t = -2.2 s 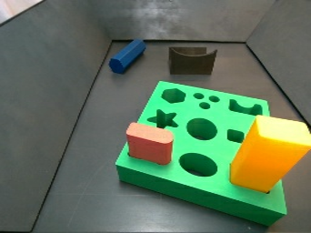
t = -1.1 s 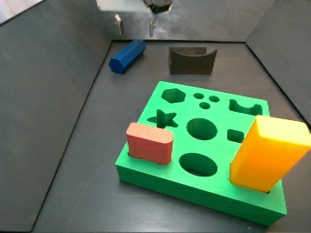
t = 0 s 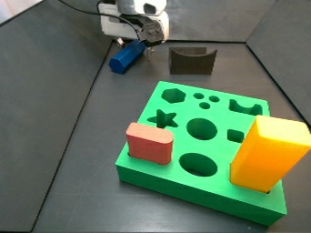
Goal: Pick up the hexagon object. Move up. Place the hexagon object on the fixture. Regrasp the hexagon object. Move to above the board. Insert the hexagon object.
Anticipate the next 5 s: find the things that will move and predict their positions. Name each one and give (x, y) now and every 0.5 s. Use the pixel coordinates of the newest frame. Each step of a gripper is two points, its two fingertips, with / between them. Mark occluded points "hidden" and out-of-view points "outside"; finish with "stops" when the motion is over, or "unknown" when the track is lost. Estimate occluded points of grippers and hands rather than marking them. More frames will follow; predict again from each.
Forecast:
blue hexagonal peg: (127, 56) (127, 58) (125, 59) (125, 52) (125, 38) (123, 20) (126, 7) (139, 7) (153, 6) (171, 6) (184, 2)
gripper: (149, 59)/(126, 56) (141, 58)/(131, 56) (139, 61)/(129, 59) (139, 55)/(128, 54) (139, 42)/(128, 40) (139, 25)/(127, 24) (137, 3)/(124, 2) (148, 3)/(133, 3) (165, 7)/(150, 8) (181, 9)/(166, 10) (191, 2)/(177, 4)

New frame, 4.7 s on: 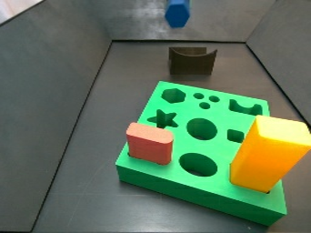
blue hexagonal peg: (178, 6) (189, 0) (193, 0) (195, 0) (195, 16) (195, 36) (194, 45) stops
gripper: (186, 8)/(171, 9) (195, 2)/(180, 4) (202, 3)/(188, 3) (201, 8)/(187, 8) (198, 33)/(185, 33) (197, 56)/(185, 55) (203, 58)/(180, 57) (209, 42)/(181, 42) (214, 22)/(183, 22) (225, 2)/outside outside

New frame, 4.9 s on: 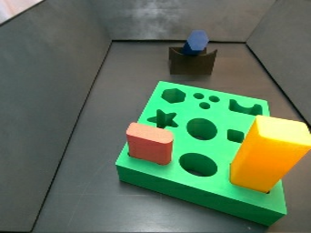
blue hexagonal peg: (195, 45) (195, 46) (194, 46) (194, 46) (194, 46) (194, 46) (194, 46) (194, 46) (198, 40) (207, 24) (217, 7)
gripper: outside outside outside outside outside outside (219, 10)/(184, 9) (214, 37)/(182, 36) (204, 50)/(190, 50) (218, 27)/(203, 26) outside

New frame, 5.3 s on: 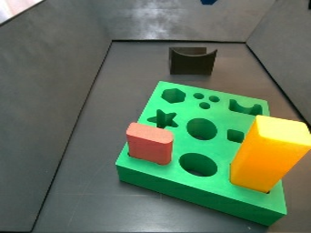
blue hexagonal peg: (221, 0) (193, 0) (164, 0) (155, 0) (162, 6) (170, 20) (173, 32) (177, 44) (181, 56) (182, 58) (177, 59)
gripper: outside outside outside outside outside outside (186, 17)/(162, 15) (186, 46)/(164, 45) (193, 48)/(172, 48) (195, 47)/(174, 48) (190, 49)/(168, 49)

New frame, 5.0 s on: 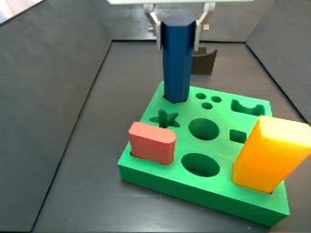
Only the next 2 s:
blue hexagonal peg: (177, 59) (177, 59) (175, 60) (171, 63) (170, 68)
green shape-sorting board: (206, 147) (206, 147) (203, 147) (199, 145) (199, 145)
red rounded block: (153, 143) (153, 143) (150, 142) (146, 142) (145, 143)
yellow rectangular block: (271, 154) (271, 154) (269, 153) (264, 150) (264, 150)
gripper: (190, 49)/(168, 49) (189, 51)/(167, 50) (188, 51)/(166, 52) (185, 58)/(164, 61) (184, 63)/(163, 66)

